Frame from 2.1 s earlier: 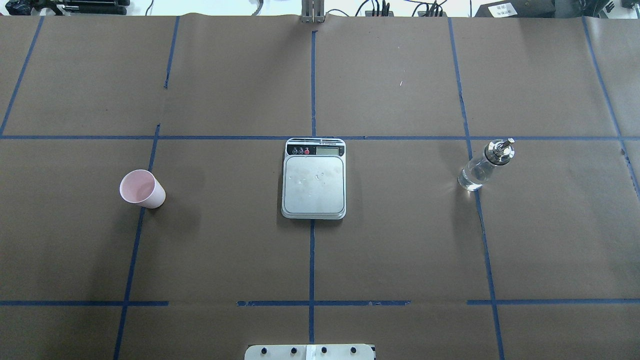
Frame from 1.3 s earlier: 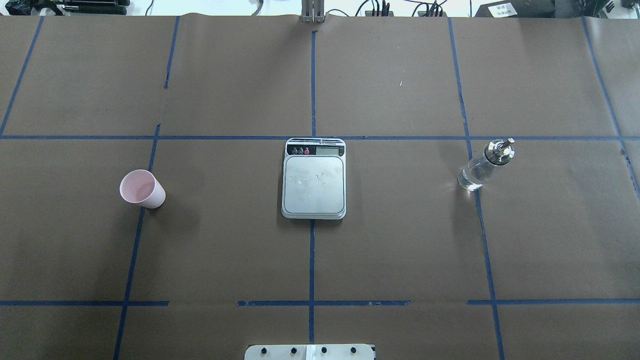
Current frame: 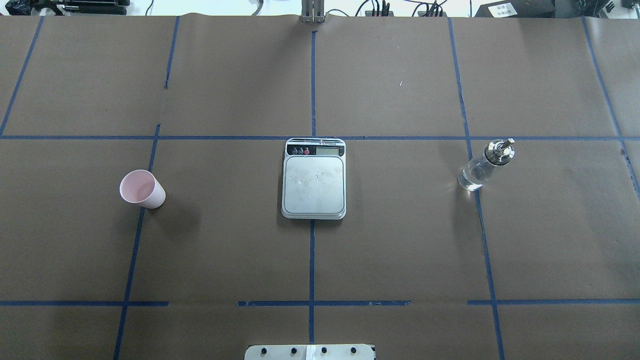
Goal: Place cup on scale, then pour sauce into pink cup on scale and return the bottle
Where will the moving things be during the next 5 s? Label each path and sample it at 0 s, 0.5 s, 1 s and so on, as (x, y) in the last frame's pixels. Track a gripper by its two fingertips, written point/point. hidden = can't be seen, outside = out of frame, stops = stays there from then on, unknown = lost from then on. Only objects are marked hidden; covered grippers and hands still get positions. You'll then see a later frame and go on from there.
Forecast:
robot's left gripper: outside outside/(8, 113) (29, 142)/(75, 141) (70, 166)/(115, 161) (83, 169)/(124, 164) (93, 179)/(133, 176) (93, 182)/(133, 179) (100, 190)/(139, 187) (108, 191)/(146, 189) (116, 191)/(146, 190) (127, 192)/(135, 192)

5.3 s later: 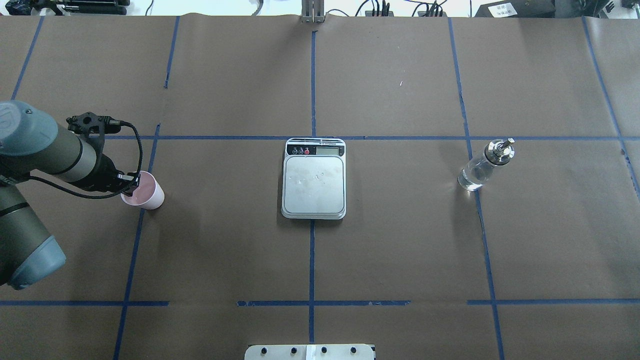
pink cup: (143, 190) (145, 189) (179, 176) (234, 155) (293, 149) (314, 164) (317, 169) (318, 172) stops
robot's left gripper: (130, 192)/(131, 192) (131, 194)/(132, 194) (154, 174)/(155, 174) (213, 162)/(214, 161) (278, 159)/(280, 159) (297, 171)/(299, 170) (303, 175)/(304, 174) (303, 179)/(304, 179) (301, 180)/(302, 179) (297, 181)/(305, 178) (282, 183)/(319, 167)

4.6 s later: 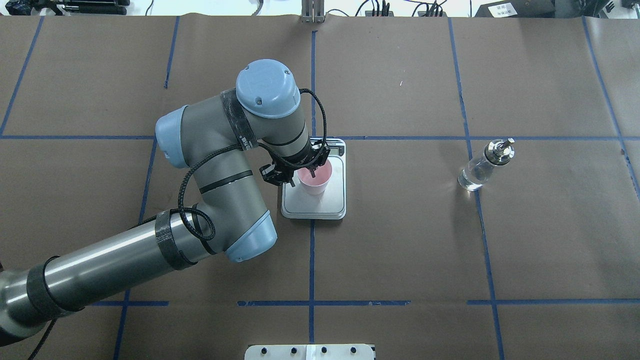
robot's left gripper: (294, 182)/(309, 175) (280, 182)/(318, 167) (237, 179)/(280, 170) (183, 157)/(229, 155) (116, 138)/(163, 144) (21, 100)/(69, 119) outside/(21, 103) outside/(3, 85) outside outside outside
robot's right gripper: outside outside outside outside (567, 172)/(615, 180) (500, 207)/(548, 209) (504, 220)/(547, 218) (507, 222)/(549, 217) (510, 219)/(553, 213) (498, 217)/(538, 213) (484, 215)/(523, 211)

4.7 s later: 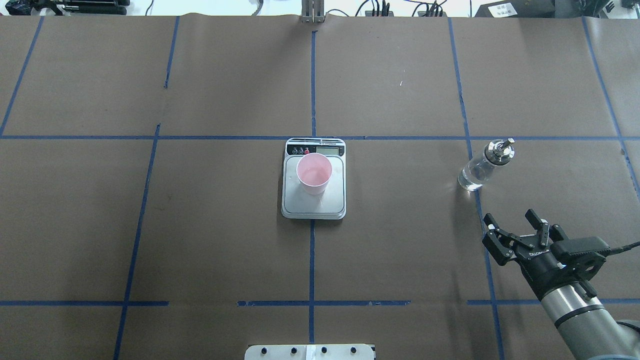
robot's right gripper: (488, 216)/(526, 212) (484, 214)/(523, 209) (482, 198)/(521, 195) (480, 189)/(520, 187) (475, 183)/(515, 181) (472, 179)/(511, 176) (470, 171)/(510, 169) (467, 166)/(507, 165) (462, 162)/(501, 161) (462, 161)/(500, 160) (466, 157)/(493, 156)

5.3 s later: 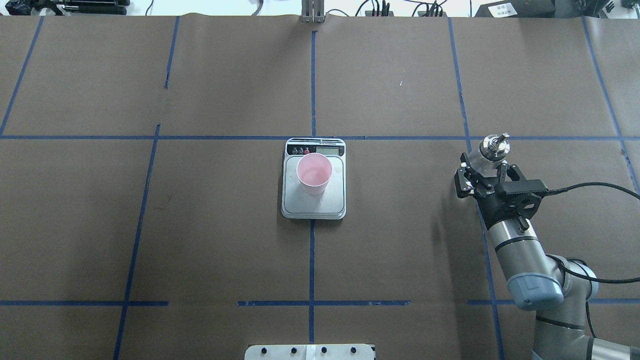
clear glass bottle with metal spout: (484, 162) (484, 150) (486, 125) (486, 100) (475, 88) (456, 83) (436, 88) (412, 102) (398, 114) (393, 128) (393, 137)
robot's right gripper: (464, 155)/(491, 153) (464, 146)/(492, 141) (465, 124)/(494, 112) (464, 102)/(495, 86) (460, 94)/(490, 73) (442, 88)/(470, 66) (427, 93)/(452, 70) (406, 106)/(428, 85) (388, 116)/(406, 97) (384, 128)/(400, 111) (385, 135)/(400, 119)

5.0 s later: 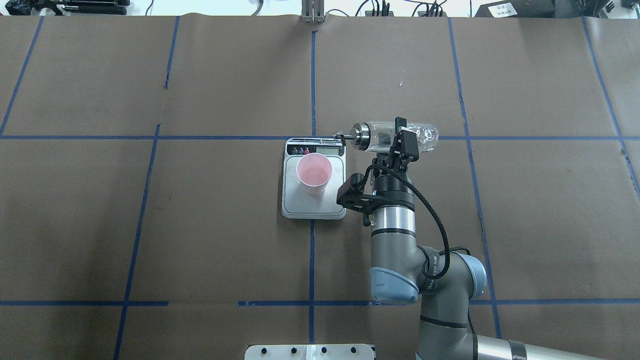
robot's right gripper: (385, 135)/(400, 120) (387, 143)/(400, 129) (387, 146)/(398, 134) (385, 143)/(394, 132) (387, 142)/(394, 131) stops

